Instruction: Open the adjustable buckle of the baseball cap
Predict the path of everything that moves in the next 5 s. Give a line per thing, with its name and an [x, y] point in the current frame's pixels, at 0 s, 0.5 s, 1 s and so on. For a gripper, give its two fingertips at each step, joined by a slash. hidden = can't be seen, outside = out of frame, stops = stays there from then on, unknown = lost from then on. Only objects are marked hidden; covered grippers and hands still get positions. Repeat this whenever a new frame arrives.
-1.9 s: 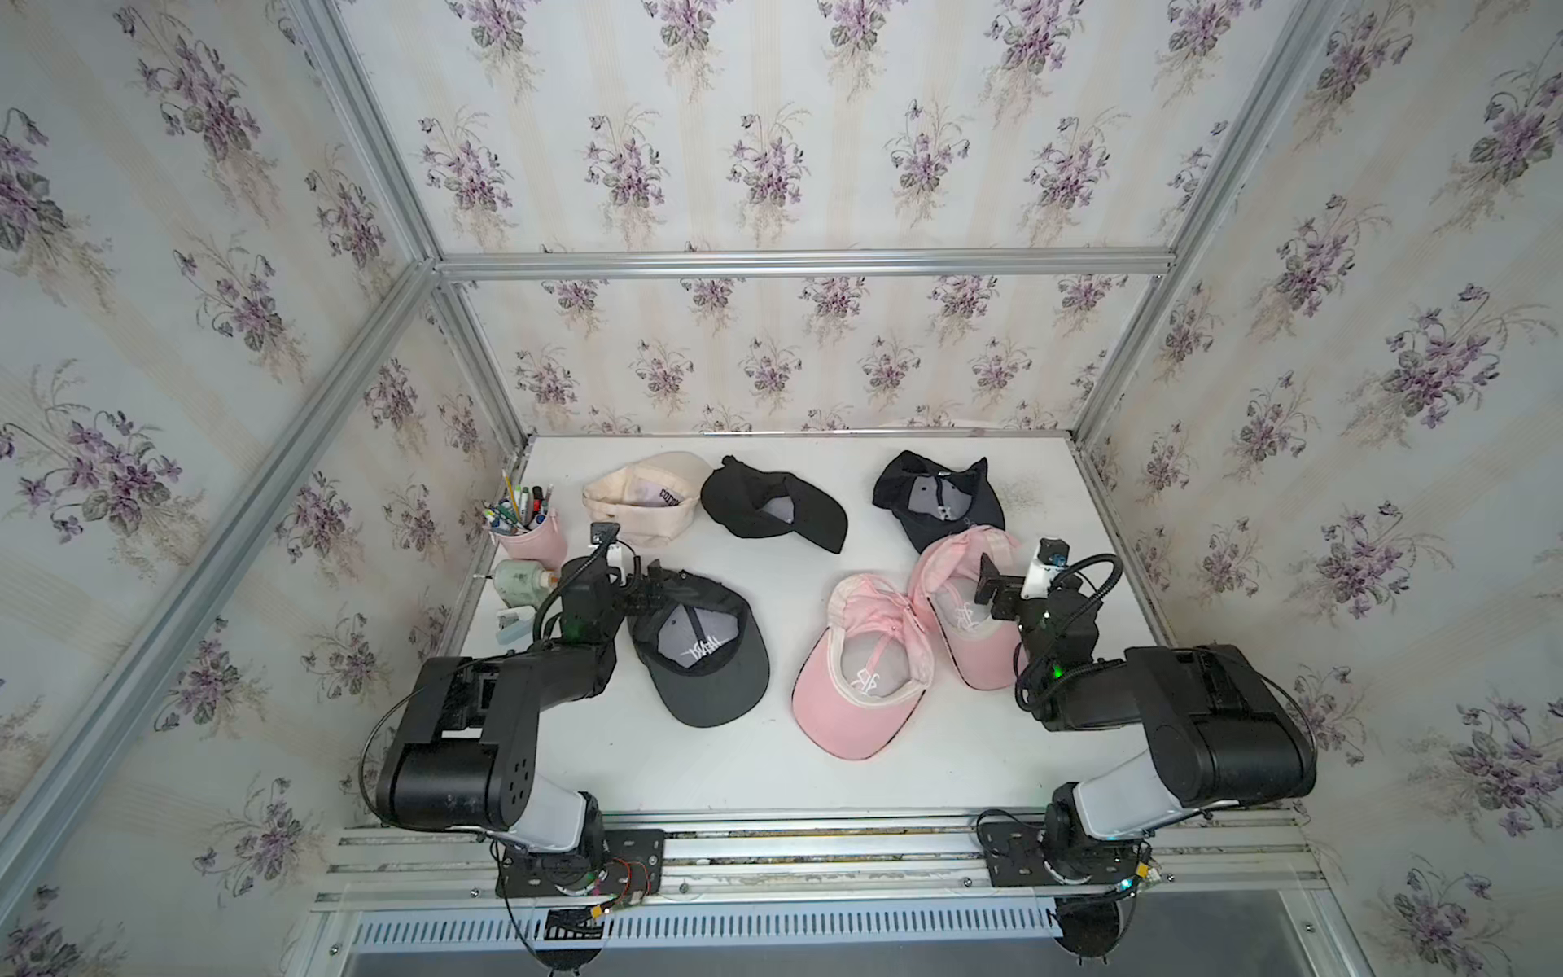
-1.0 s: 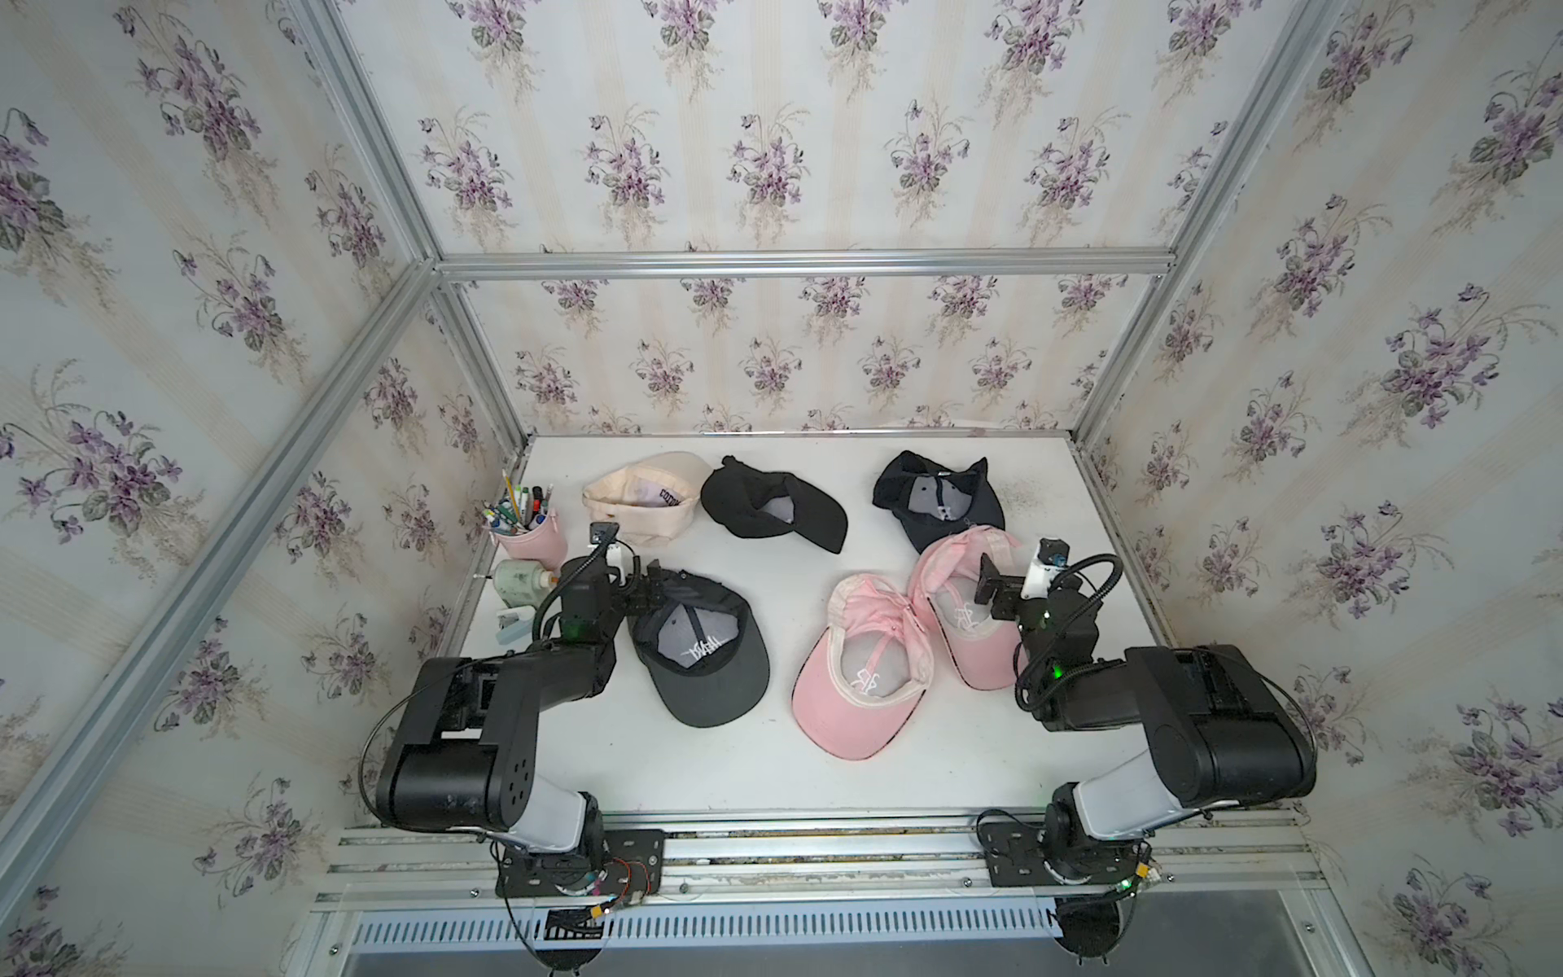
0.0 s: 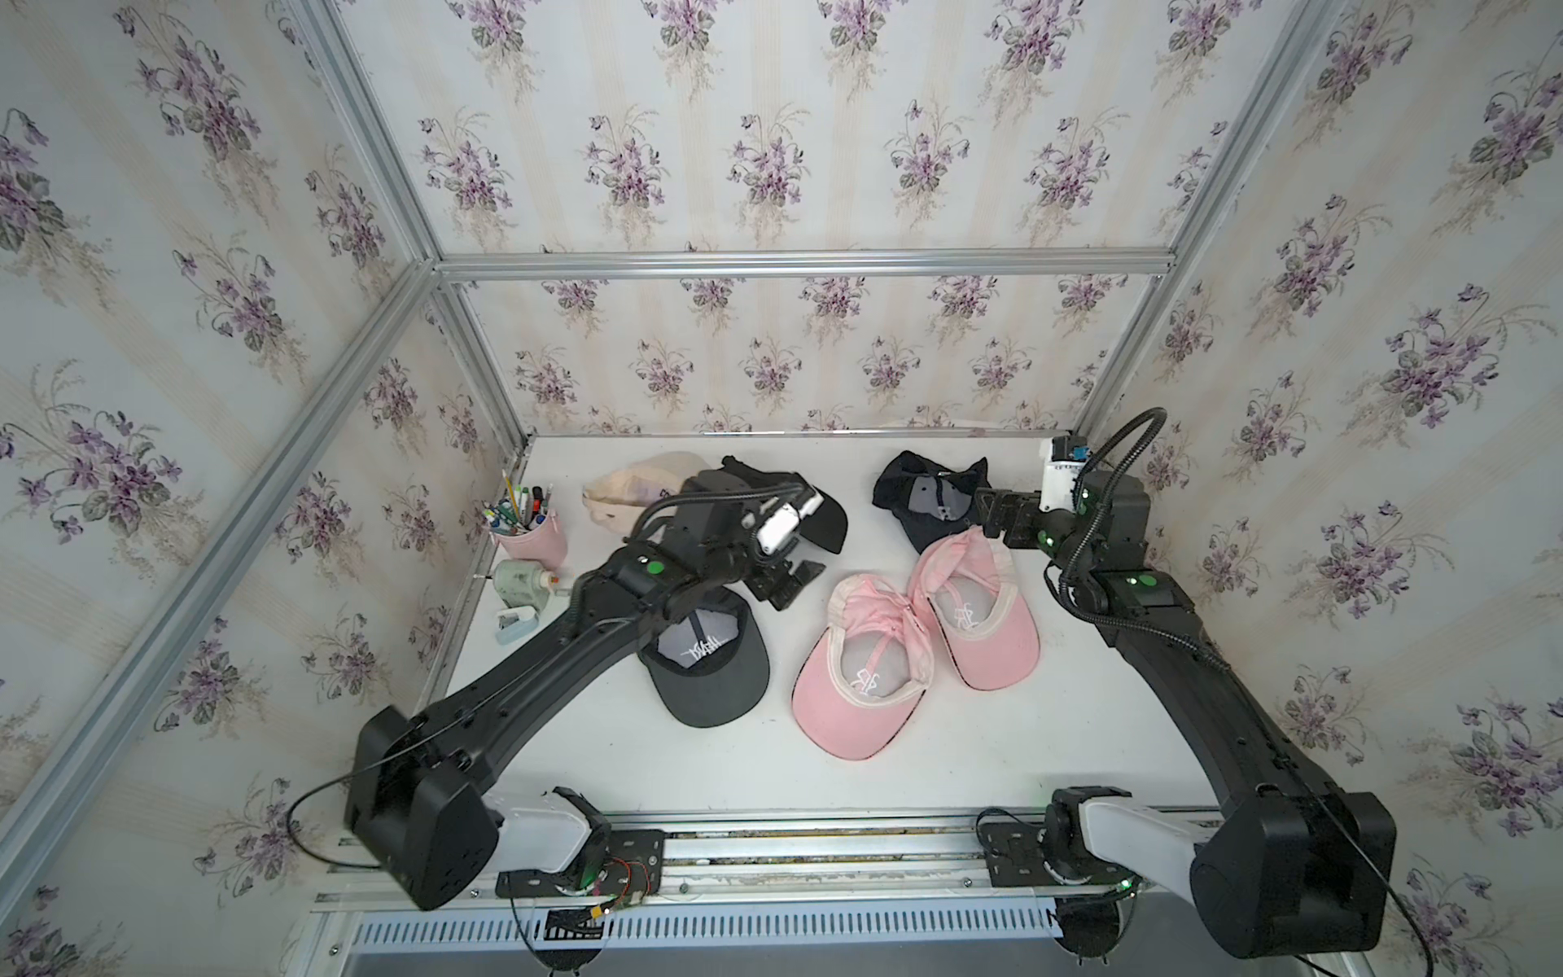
pink baseball cap: [864, 664] [864, 664] [864, 664] [864, 664] [857, 664] [850, 661] [852, 618] [863, 581] [879, 586] [891, 606] [899, 589]
robot's left gripper: [778, 519]/[819, 567] [857, 553]/[879, 600] [877, 561]/[893, 604] [888, 590]/[890, 596] [877, 584]/[878, 586] [865, 565]/[867, 567] [860, 533]/[862, 535] [878, 502]/[880, 504] [899, 509]/[901, 511] [907, 516]/[909, 518] [900, 524]/[906, 531]
robot's right gripper: [980, 493]/[1032, 495] [964, 521]/[1012, 521] [956, 529]/[999, 528] [950, 529]/[990, 529] [948, 538]/[986, 537] [929, 563]/[963, 551] [915, 590]/[947, 556] [902, 586]/[938, 548] [918, 563]/[933, 549] [925, 550]/[927, 549] [938, 533]/[939, 532]

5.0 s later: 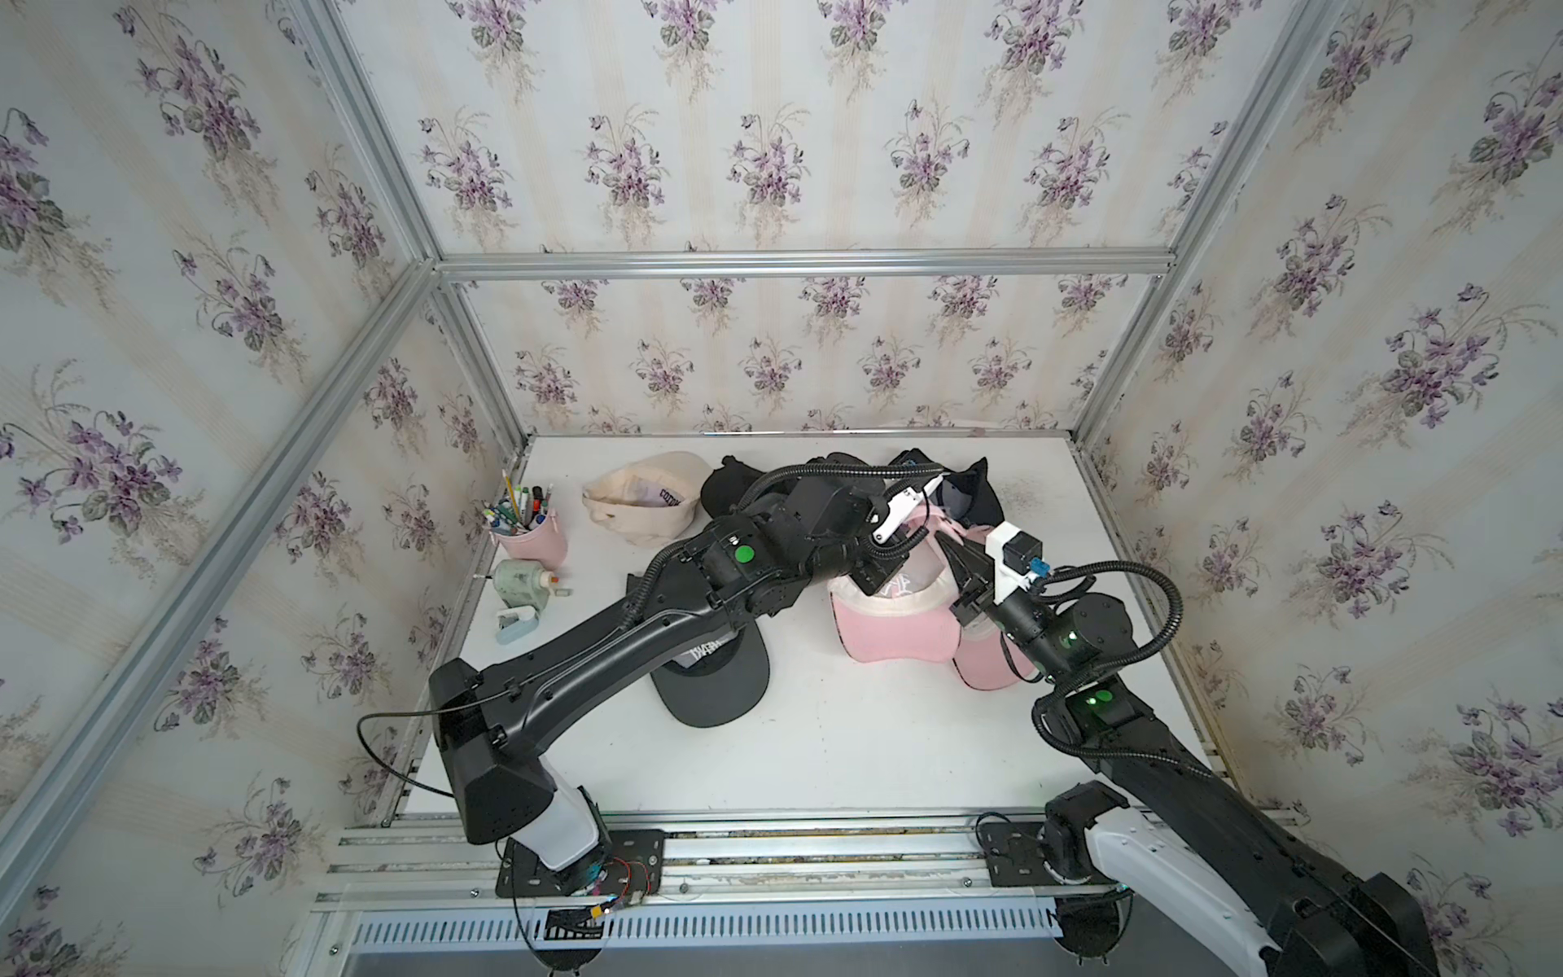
robot's left gripper: [900, 524]/[906, 531] [898, 535]/[920, 562] [930, 515]/[959, 550] [926, 511]/[954, 536] [935, 519]/[944, 527] [933, 524]/[934, 525] [922, 521]/[924, 522] [911, 521]/[912, 522] [907, 521]/[914, 527] [865, 482]/[904, 517] [838, 547]/[866, 578]
robot's right gripper: [938, 533]/[939, 532] [944, 516]/[946, 515] [934, 525]/[936, 524] [926, 527]/[928, 526] [925, 525]/[926, 524] [922, 524]/[924, 523] [922, 519]/[923, 518] [919, 521]/[920, 520] [925, 524]/[926, 524] [916, 510]/[917, 509] [899, 485]/[900, 485]

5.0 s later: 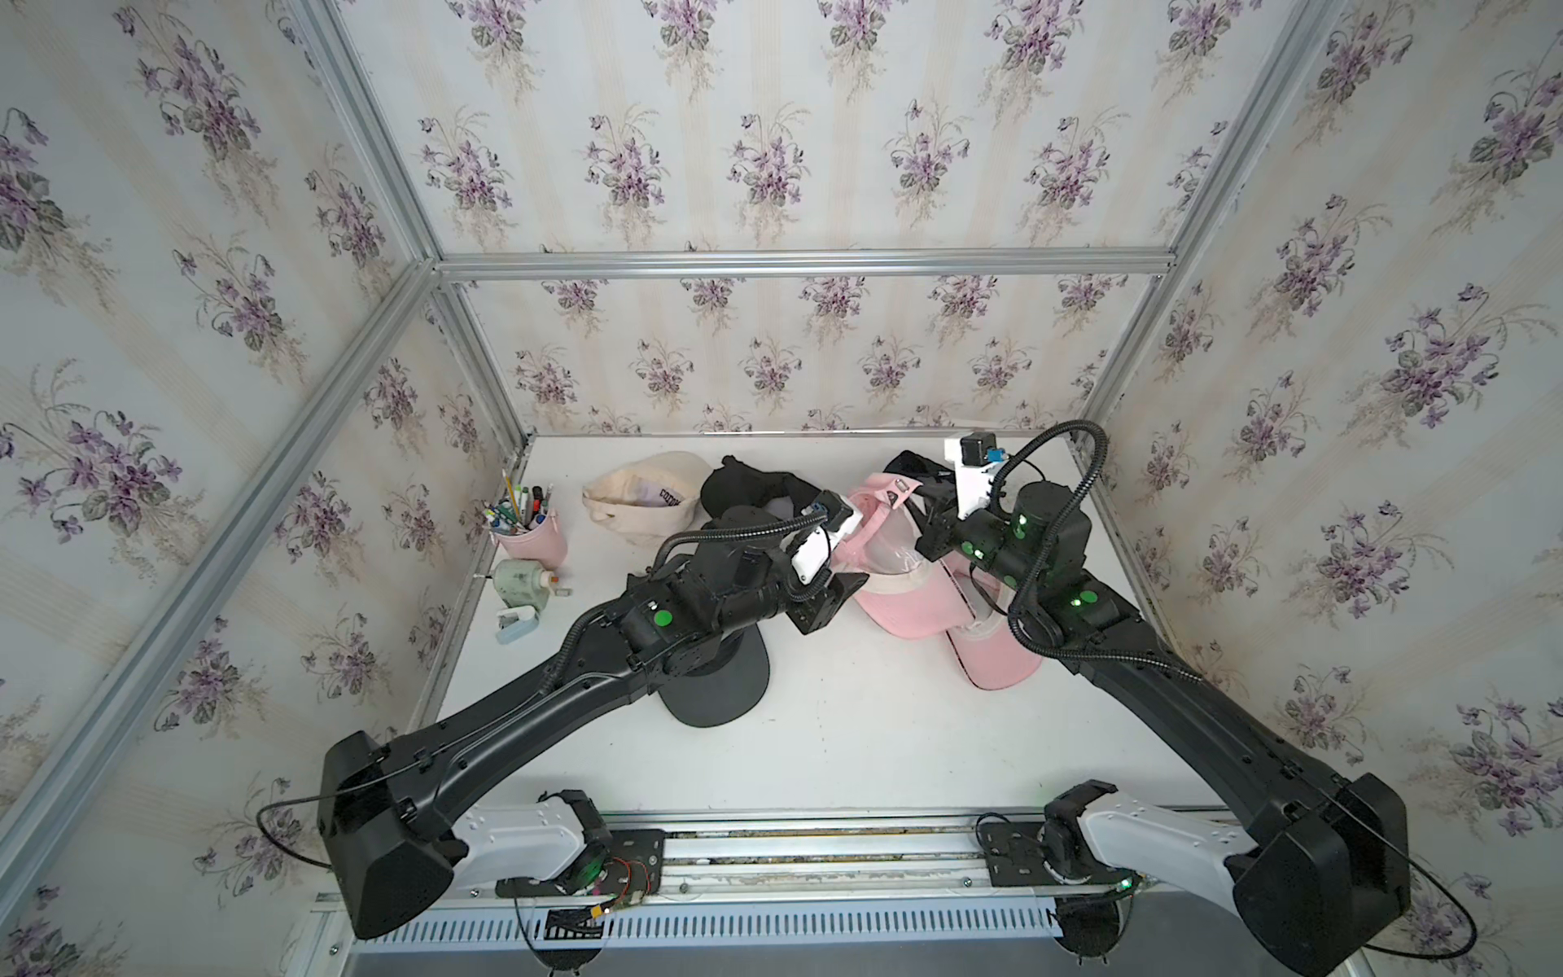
pink baseball cap: [899, 559] [906, 572] [904, 579] [901, 585] [885, 600] [873, 597] [880, 601] [882, 596] [885, 582] [895, 572] [895, 559]
robot's left gripper: [838, 547]/[866, 578] [876, 527]/[900, 553] [873, 517]/[899, 543] [884, 526]/[887, 529] [885, 536]/[888, 538] [899, 548]/[901, 550] [900, 568]/[902, 571] [904, 568]/[906, 571] [911, 549]/[918, 556] [915, 553]/[918, 556] [895, 558]/[900, 563]
robot's right gripper: [899, 485]/[900, 485] [896, 493]/[897, 492] [896, 498]/[897, 497] [897, 509]/[898, 509] [893, 534]/[899, 528] [893, 543]/[900, 536] [897, 553]/[898, 551] [909, 535]/[911, 534] [918, 518]/[919, 517] [926, 507]/[927, 506] [930, 500]/[932, 500]

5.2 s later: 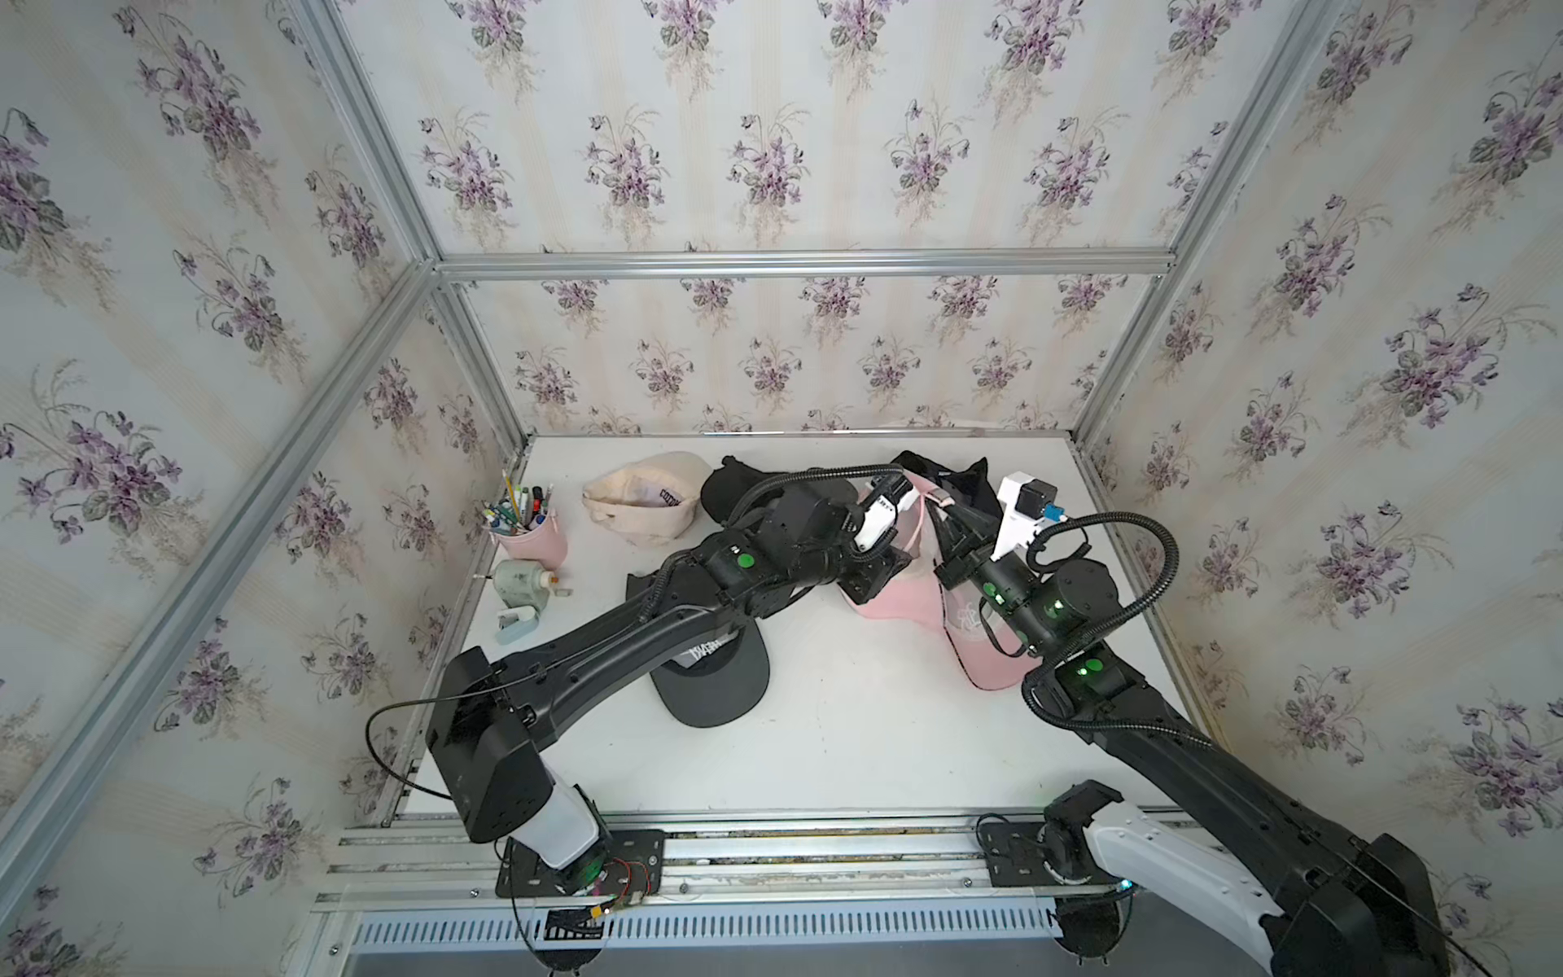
pink baseball cap: [894, 554] [901, 535] [909, 523] [916, 523] [923, 523] [920, 531] [906, 552] [876, 597] [885, 608] [872, 626] [863, 637]
robot's left gripper: [887, 539]/[909, 561] [815, 499]/[858, 533] [878, 548]/[920, 583] [900, 535]/[941, 564] [918, 545]/[931, 555] [908, 561]/[912, 564] [880, 578]/[883, 580] [866, 605]/[869, 605] [855, 611]/[856, 609] [832, 648]/[841, 641] [807, 664]/[837, 659]
robot's right gripper: [931, 497]/[932, 496] [939, 464]/[940, 464] [934, 443]/[936, 444] [932, 448]/[934, 448] [935, 455]/[937, 456] [918, 463]/[931, 468] [897, 465]/[944, 459] [909, 501]/[958, 492] [919, 509]/[967, 503] [922, 525]/[968, 520] [934, 532]/[980, 526]

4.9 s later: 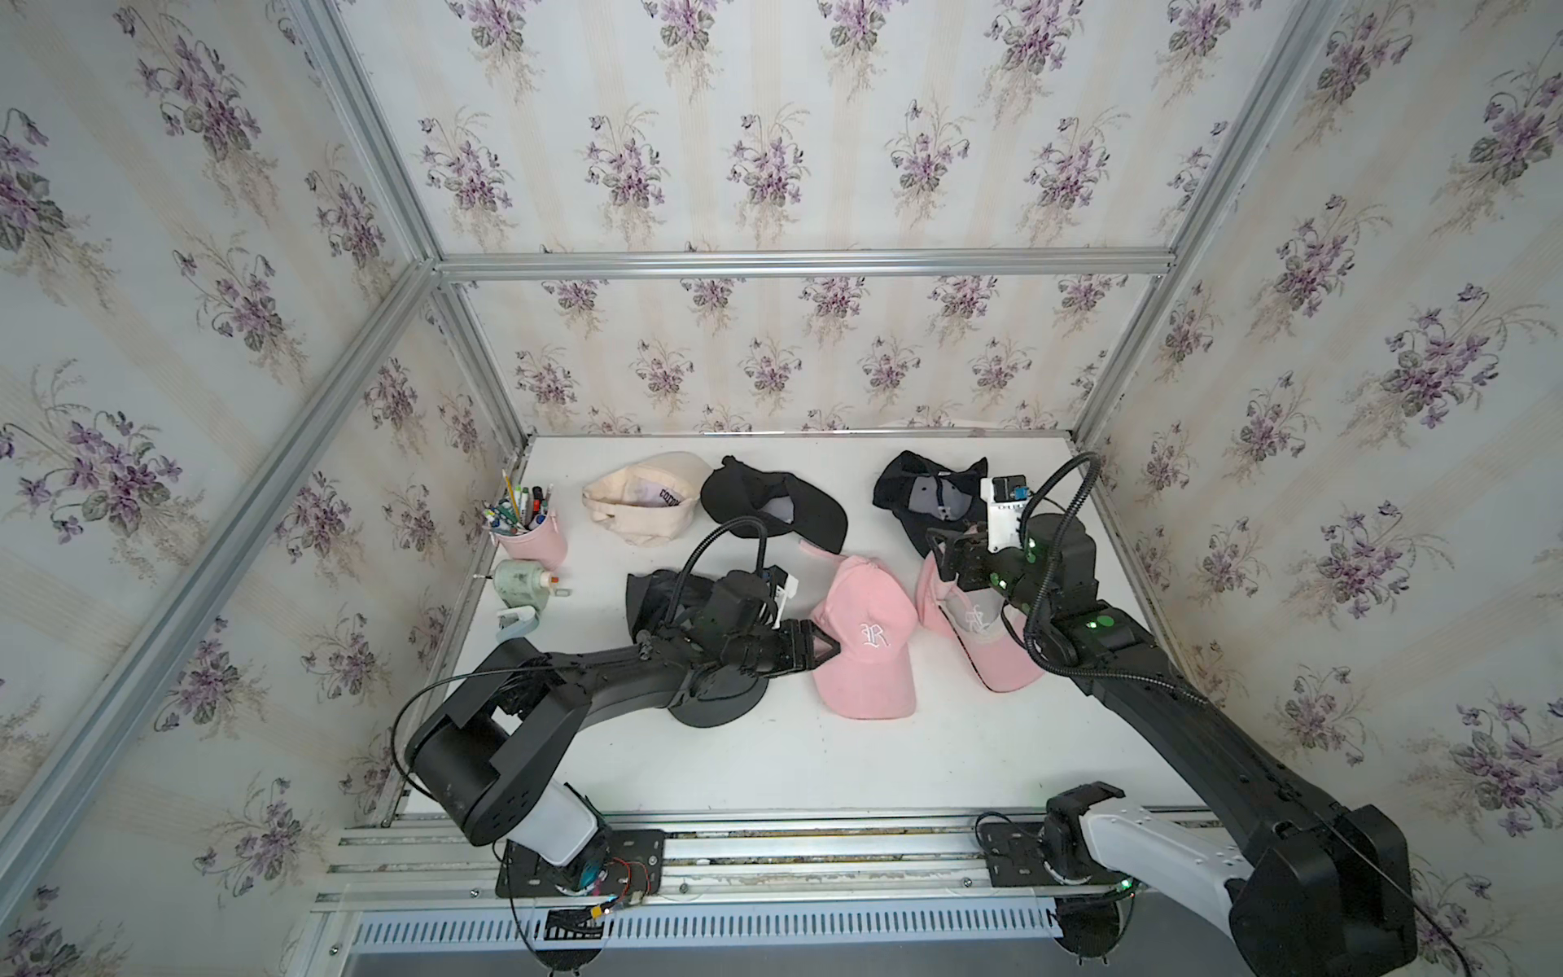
second pink baseball cap: [984, 608] [984, 608] [984, 608] [984, 608] [983, 607] [981, 603] [975, 602] [963, 606] [951, 610] stops
robot's left gripper: [813, 656]/[840, 651] [796, 655]/[833, 658] [828, 577]/[865, 598] [850, 554]/[885, 578] [844, 555]/[879, 581] [849, 551]/[883, 577] [859, 536]/[895, 563] [879, 510]/[915, 541] [909, 500]/[946, 534] [928, 508]/[966, 539] [935, 515]/[964, 537]
robot's right gripper: [930, 533]/[975, 526] [946, 528]/[991, 523] [994, 530]/[1036, 537] [989, 551]/[1023, 558] [979, 552]/[1004, 557] [987, 558]/[989, 558] [991, 532]/[992, 532] [974, 519]/[975, 518] [949, 535]/[950, 534] [935, 542]/[937, 541] [937, 543]/[938, 542]

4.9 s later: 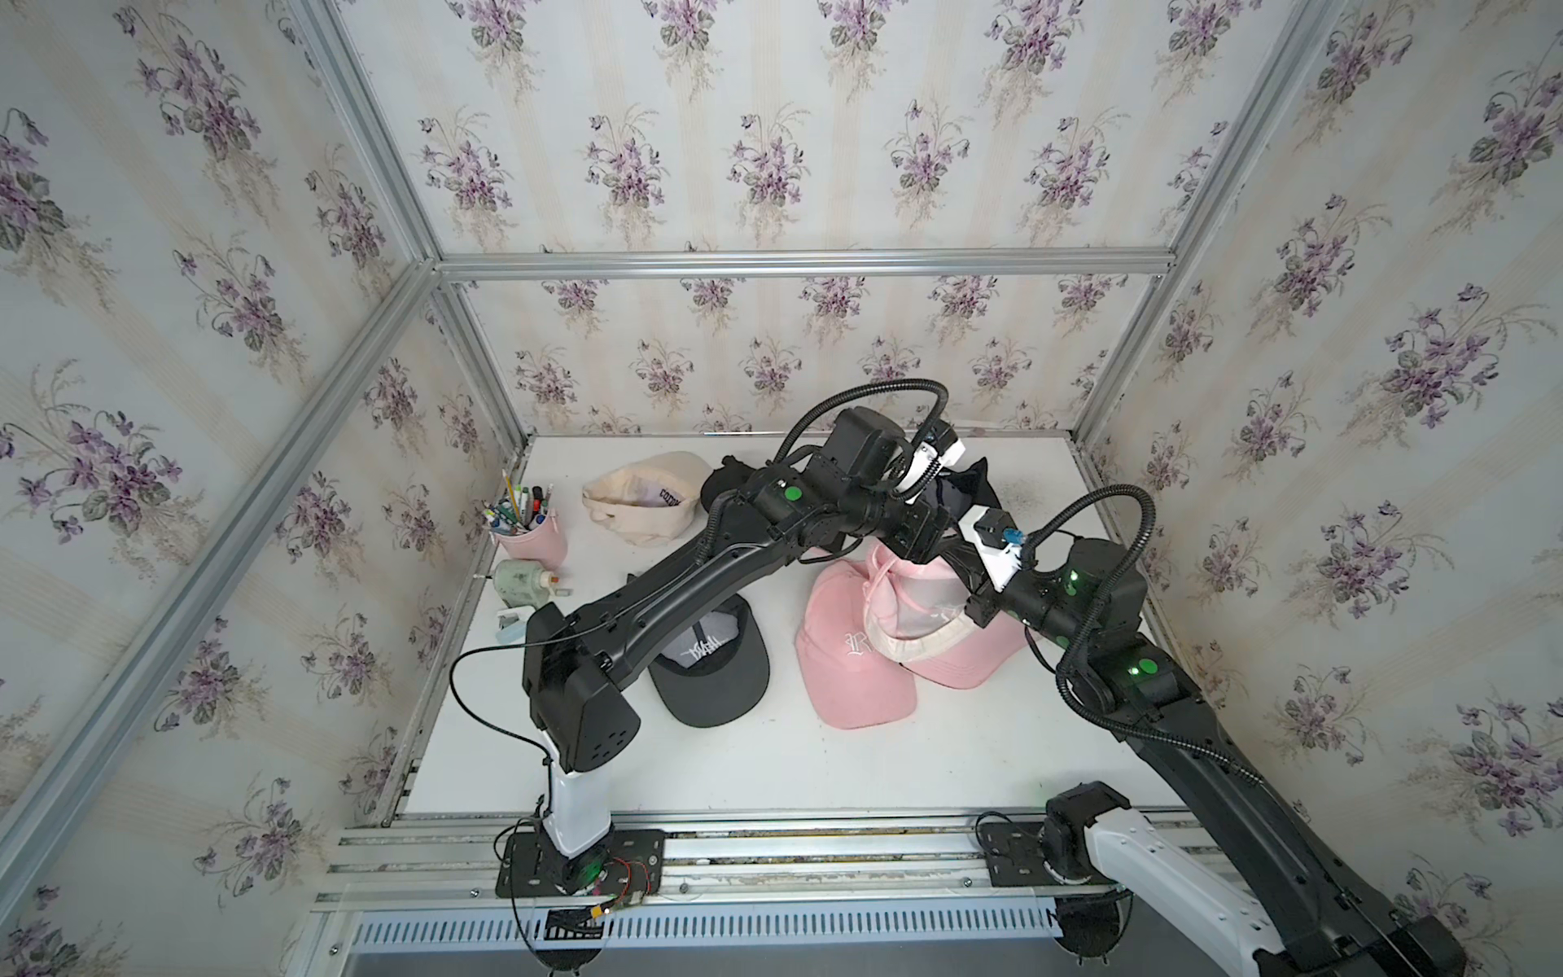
second pink baseball cap: [940, 611] [943, 610] [944, 608] [947, 608] [942, 604] [940, 598] [937, 600] [934, 607] [902, 608] stops
robot's left gripper: [934, 514]/[966, 538] [942, 527]/[951, 534] [933, 520]/[935, 522] [913, 507]/[921, 513] [890, 469]/[930, 508] [871, 525]/[903, 565] [889, 532]/[909, 556] [899, 541]/[900, 543] [911, 543]/[912, 545] [928, 544]/[929, 546] [939, 539]/[940, 541]

